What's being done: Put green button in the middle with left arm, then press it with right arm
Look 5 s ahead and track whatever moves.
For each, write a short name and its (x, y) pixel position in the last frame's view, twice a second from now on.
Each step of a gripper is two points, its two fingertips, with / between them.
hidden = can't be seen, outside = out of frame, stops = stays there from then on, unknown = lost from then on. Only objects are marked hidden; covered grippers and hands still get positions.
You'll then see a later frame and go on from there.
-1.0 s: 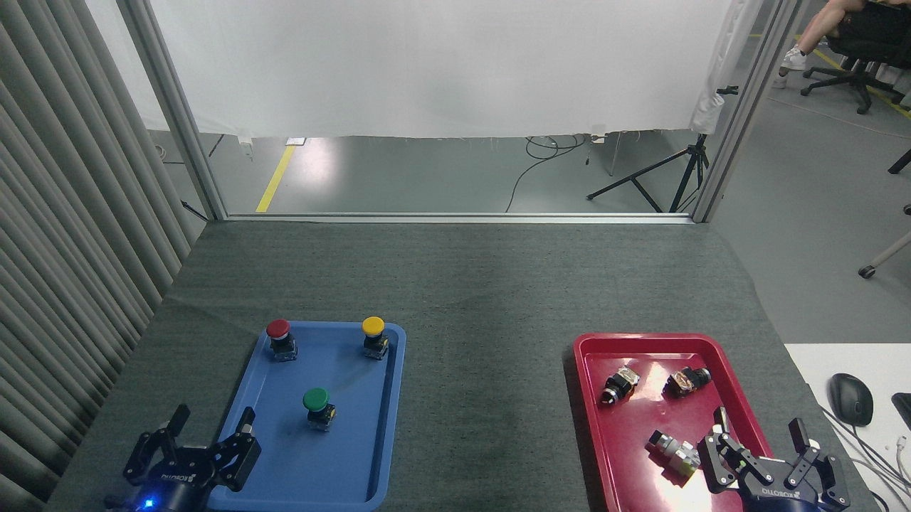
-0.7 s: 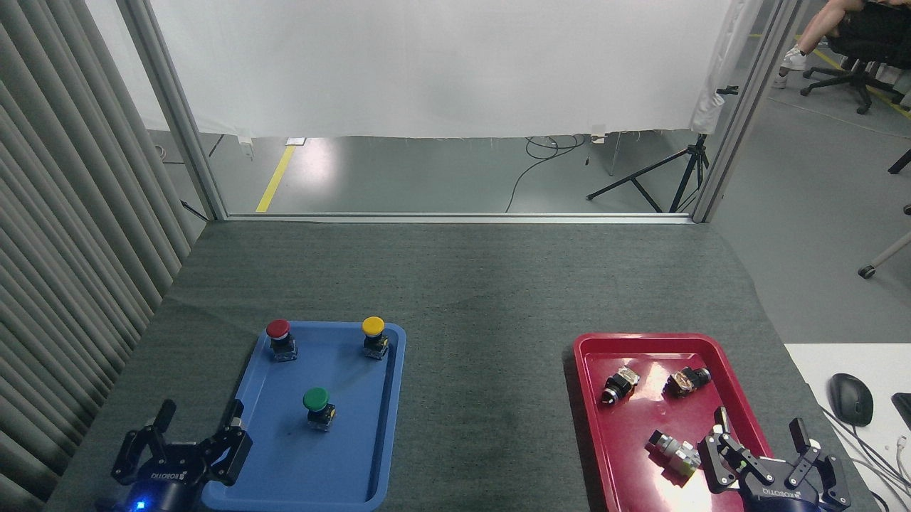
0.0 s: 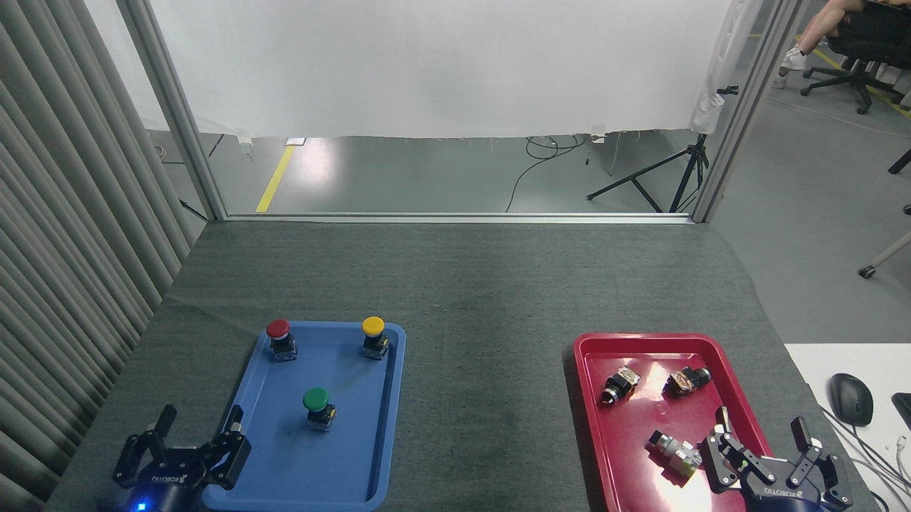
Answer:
green push button: (319, 410) (319, 410) (319, 410) (319, 410) (319, 410) (319, 409) (318, 408) (369, 380) (470, 399) (511, 415) (507, 415)
robot's left gripper: (172, 402)/(233, 401) (173, 404)/(234, 403) (184, 396)/(243, 399) (186, 401)/(245, 405) (250, 402)/(301, 415) (291, 395)/(339, 410) (315, 394)/(330, 397) (350, 373)/(350, 373) (515, 378)/(515, 378) (491, 391)/(532, 427) (475, 375)/(523, 410)
robot's right gripper: (795, 419)/(724, 410) (788, 418)/(717, 409) (780, 421)/(711, 414) (772, 425)/(704, 420) (756, 419)/(691, 417) (748, 411)/(682, 409) (760, 387)/(695, 384) (768, 383)/(702, 381) stops

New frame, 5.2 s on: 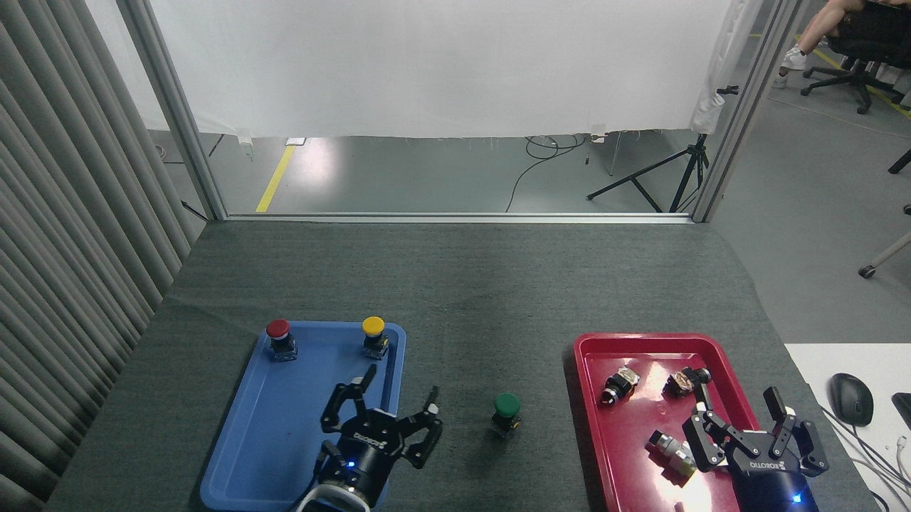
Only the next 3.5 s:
robot's left gripper: (379, 363)/(435, 382) (231, 391)/(292, 391) (208, 399)/(271, 398) (205, 402)/(267, 400) (203, 402)/(265, 399) (203, 400)/(265, 397) (192, 400)/(254, 395) unknown
robot's right gripper: (767, 390)/(701, 387) (733, 389)/(699, 388) (608, 380)/(608, 380) (518, 386)/(518, 386) (510, 400)/(510, 400) (587, 362)/(531, 371) (701, 392)/(640, 393) unknown

